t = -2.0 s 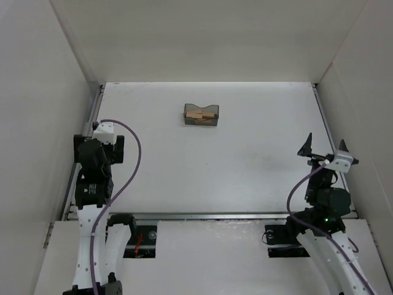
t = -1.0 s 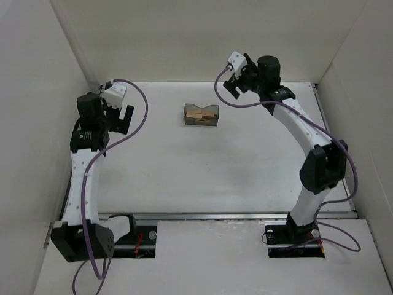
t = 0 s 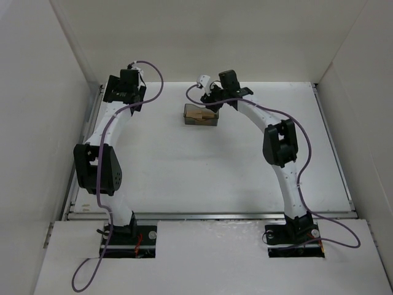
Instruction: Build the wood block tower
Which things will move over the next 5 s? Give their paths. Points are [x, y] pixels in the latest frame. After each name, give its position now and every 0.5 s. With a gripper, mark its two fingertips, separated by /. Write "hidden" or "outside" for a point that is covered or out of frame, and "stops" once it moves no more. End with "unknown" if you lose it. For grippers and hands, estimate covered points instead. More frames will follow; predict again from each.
smoky translucent plastic bin: [201, 115] [201, 110] [207, 107] [214, 106] [208, 107] [210, 112] [208, 111] [207, 113] [207, 114] [213, 114] [219, 109]
wood block: [194, 113] [196, 107] [201, 104] hidden hidden [189, 112] [186, 114] stops
wood block: [195, 116] [195, 110] [201, 106] hidden hidden [203, 111] [203, 108] [198, 115] [197, 123] [200, 124] [200, 124]
wood block: [201, 118] [201, 113] [206, 111] hidden hidden hidden [208, 114] [207, 115] [207, 116] hidden [205, 129]
wood block: [208, 114] [209, 112] [212, 112] hidden hidden [212, 113] [212, 114] [212, 114] [213, 115] hidden [213, 143]
robot's left gripper: [109, 98]/[130, 104] [110, 100]/[131, 106] [110, 101]/[130, 106] [110, 101]/[130, 104] [111, 104]/[131, 107] [110, 104]/[131, 106] [110, 106]/[131, 107] [110, 107]/[131, 108] [111, 108]/[131, 110] stops
robot's right gripper: [206, 107]/[211, 99] [212, 104]/[212, 104] [221, 103]/[221, 103] [220, 109]/[223, 105] [201, 110]/[214, 98] [206, 106]/[219, 98] [207, 106]/[212, 103] [205, 111]/[215, 105] [205, 113]/[213, 108] [214, 112]/[222, 106] [220, 109]/[229, 104]

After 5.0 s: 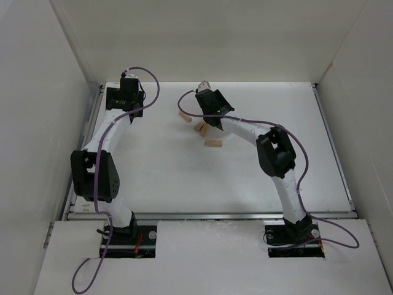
smoky translucent plastic bin: [218, 109] [233, 110] [233, 117] [242, 111] [242, 111] [248, 109] hidden [254, 104] stops
robot's left gripper: [111, 110]/[131, 111] [111, 110]/[132, 112] [112, 112]/[133, 113] [112, 112]/[133, 113] [116, 113]/[139, 114] [115, 110]/[137, 107] [112, 100]/[134, 95] [115, 102]/[137, 101] stops
robot's right gripper: [220, 109]/[229, 104] [232, 108]/[240, 106] [230, 114]/[240, 117] [245, 104]/[259, 108] [218, 112]/[234, 105] [226, 125]/[242, 120] [227, 127]/[242, 119] [212, 146]/[219, 131] [211, 150]/[215, 133] [210, 157]/[213, 141] [212, 150]/[213, 147]

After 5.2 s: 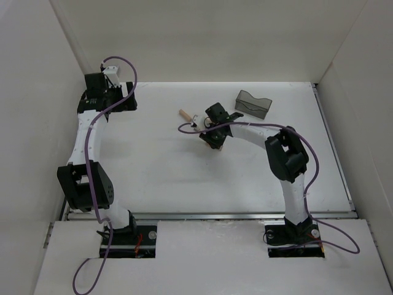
wood block: hidden [206, 130] [206, 130] [206, 130] [206, 130] [206, 130] [205, 131] [205, 135] [206, 140] [208, 143] [211, 145]
wood block: [214, 146] [227, 142] stops
robot's left gripper: [114, 105]/[137, 104] [135, 104]/[157, 110] [148, 110]/[169, 119] [180, 118]/[196, 131] [203, 119]/[214, 129] [207, 126]/[215, 133] [206, 129]/[209, 132] [205, 134]/[208, 136] [205, 140]/[209, 141] [208, 145]/[212, 145] [209, 147]/[214, 146]
robot's right gripper: [212, 147]/[214, 144] [225, 142]/[229, 141] [220, 141]/[230, 142] [225, 128]/[240, 130] [248, 122]/[264, 125] [251, 122]/[266, 125] [250, 124]/[265, 126] [248, 127]/[263, 129] [243, 134]/[257, 137] [232, 140]/[246, 142] [224, 141]/[238, 143]

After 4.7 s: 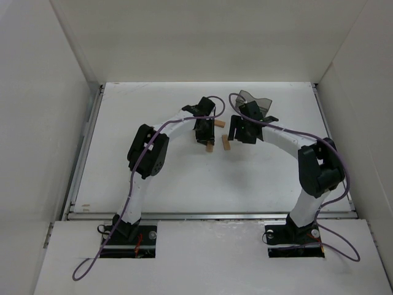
robot's left gripper: [209, 146]/[213, 146] [208, 147]/[216, 146] [204, 147]/[213, 144] [183, 141]/[192, 138] [172, 138]/[181, 136] [172, 138]/[181, 136] [172, 138]/[181, 136] [171, 127]/[180, 127] [149, 122]/[158, 121] stops
robot's right gripper: [229, 139]/[242, 141] [222, 141]/[235, 143] [224, 142]/[232, 143] [223, 144]/[227, 145] [221, 146]/[226, 147] [222, 147]/[227, 148] [219, 147]/[230, 148] [209, 121]/[222, 116] [212, 131]/[222, 123] [216, 124]/[226, 116] [218, 126]/[226, 118]

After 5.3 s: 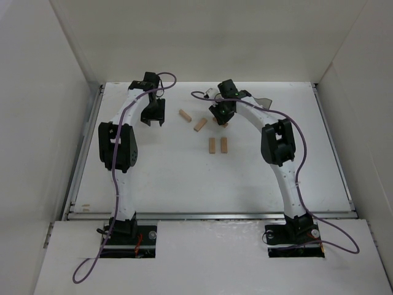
wood block: [220, 122] [223, 128] [214, 137] [217, 138] stops
robot's right gripper: [220, 124]/[223, 121] [225, 128]/[228, 124] [216, 144]/[217, 140] [218, 143]/[218, 139] [217, 143]/[218, 138] [218, 142]/[219, 138] [218, 142]/[218, 138] [218, 145]/[219, 136] [219, 146]/[220, 136] [221, 146]/[223, 135] [219, 135]/[224, 126]

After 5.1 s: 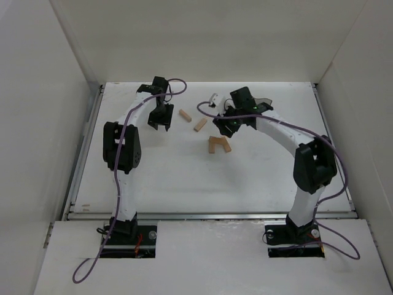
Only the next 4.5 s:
robot's left gripper: [159, 129]/[167, 130] [175, 136]/[183, 138] [175, 138]/[183, 141] [175, 139]/[182, 142] [175, 139]/[182, 142] [180, 138]/[188, 140] [193, 140]/[201, 143] [197, 139]/[205, 141] stops
robot's right gripper: [221, 134]/[227, 124] [237, 142]/[247, 138] [231, 146]/[241, 144] [230, 147]/[239, 144] [229, 147]/[238, 145] [230, 144]/[240, 142] [230, 140]/[239, 139] stops

